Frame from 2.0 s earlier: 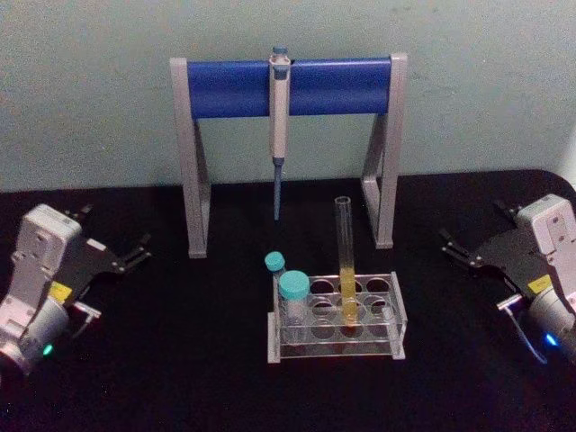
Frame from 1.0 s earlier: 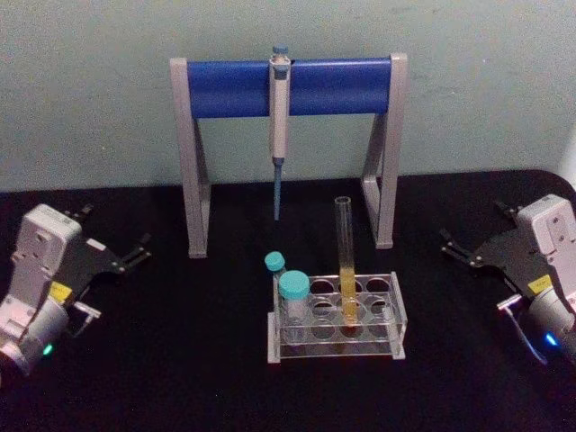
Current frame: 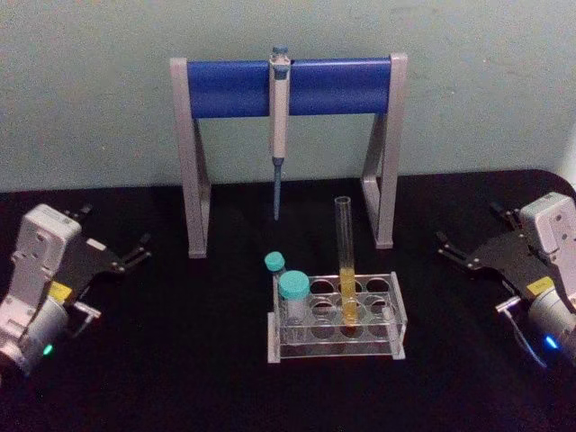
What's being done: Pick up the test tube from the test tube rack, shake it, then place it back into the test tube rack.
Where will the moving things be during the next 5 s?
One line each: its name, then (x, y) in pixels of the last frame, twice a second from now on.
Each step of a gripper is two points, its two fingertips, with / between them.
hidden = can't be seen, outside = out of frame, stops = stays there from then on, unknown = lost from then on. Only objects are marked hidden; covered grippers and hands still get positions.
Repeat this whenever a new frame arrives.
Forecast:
glass test tube with yellow liquid: (347, 266) (347, 266) (347, 266) (347, 266) (347, 266) (347, 266) (347, 266) (350, 265) (355, 263) (355, 257) (355, 243)
robot's right gripper: (443, 233)/(495, 205) (414, 242)/(464, 215) (371, 258)/(417, 230) (344, 259)/(385, 229) (329, 250)/(368, 220) (320, 247)/(358, 217) (321, 245)/(357, 218) (331, 238)/(349, 224) (336, 235)/(346, 227) (335, 233)/(344, 225) (332, 226)/(342, 217)

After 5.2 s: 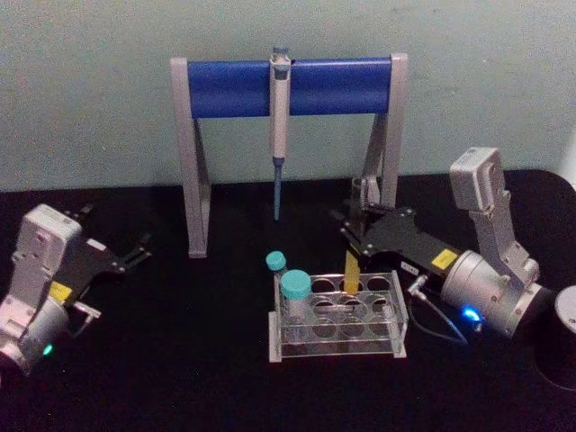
glass test tube with yellow liquid: (356, 238) (362, 203) (361, 193) (388, 199) (371, 230) (373, 217) (376, 204) (378, 191) (371, 191) (365, 191) (358, 192)
robot's right gripper: (337, 212)/(347, 203) (342, 179)/(353, 170) (342, 168)/(353, 159) (369, 173)/(381, 164) (352, 203)/(363, 193) (327, 175)/(337, 166) (341, 160)/(352, 153) (363, 165)/(375, 158) (352, 198)/(363, 189) (327, 178)/(338, 169) (341, 166)/(352, 158)

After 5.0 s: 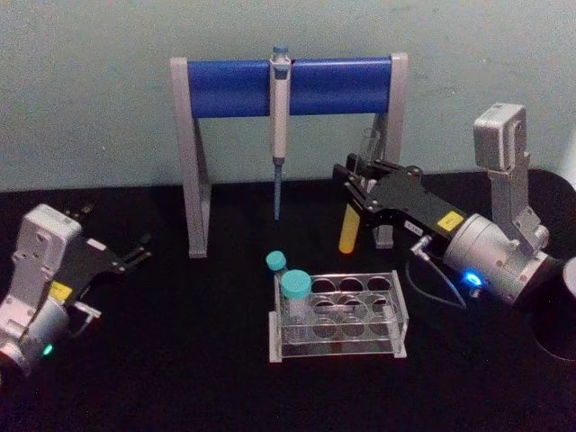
glass test tube with yellow liquid: (358, 192) (372, 191) (373, 211) (363, 229) (351, 204) (354, 196) (359, 194) (360, 193) (359, 193) (361, 201) (364, 217)
robot's right gripper: (341, 166)/(352, 158) (351, 164)/(362, 156) (376, 180)/(388, 172) (345, 202)/(356, 193) (328, 177)/(339, 168) (342, 167)/(354, 159) (344, 166)/(355, 158) (343, 166)/(354, 158) (342, 166)/(353, 158) (342, 170)/(353, 162) (346, 194)/(357, 185)

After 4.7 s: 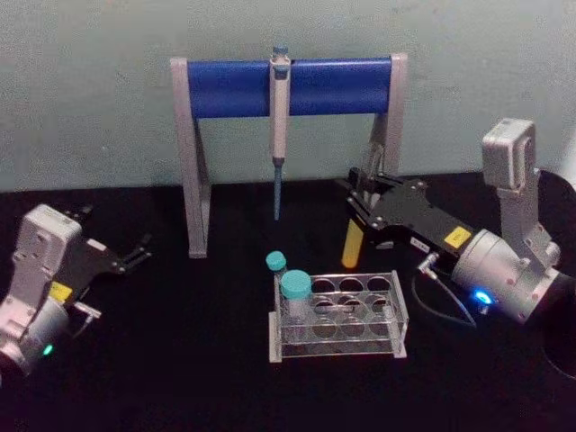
glass test tube with yellow liquid: (363, 206) (365, 225) (363, 229) (360, 237) (357, 246) (356, 255) (355, 264) (353, 270) (351, 269) stops
robot's right gripper: (343, 180)/(354, 171) (348, 198)/(358, 190) (345, 204)/(356, 196) (341, 210)/(352, 202) (338, 220)/(348, 212) (339, 226)/(349, 218) (337, 236)/(347, 228) (335, 243)/(345, 235) (335, 243)/(346, 235) (325, 248)/(352, 227) (319, 254)/(360, 223)

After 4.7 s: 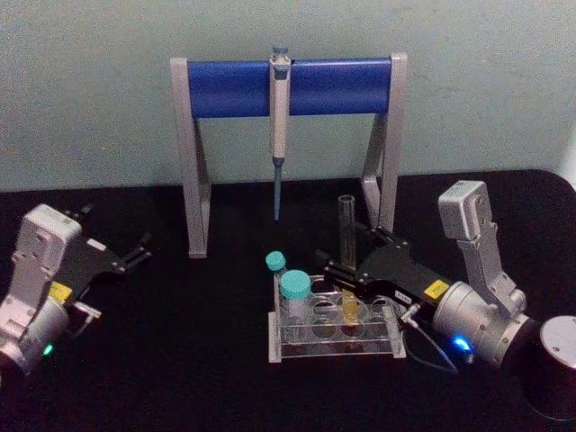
robot's right gripper: (322, 251)/(356, 225) (319, 254)/(360, 223) (333, 262)/(375, 231) (394, 251)/(443, 224) (421, 257)/(473, 238) (416, 273)/(467, 258) stops

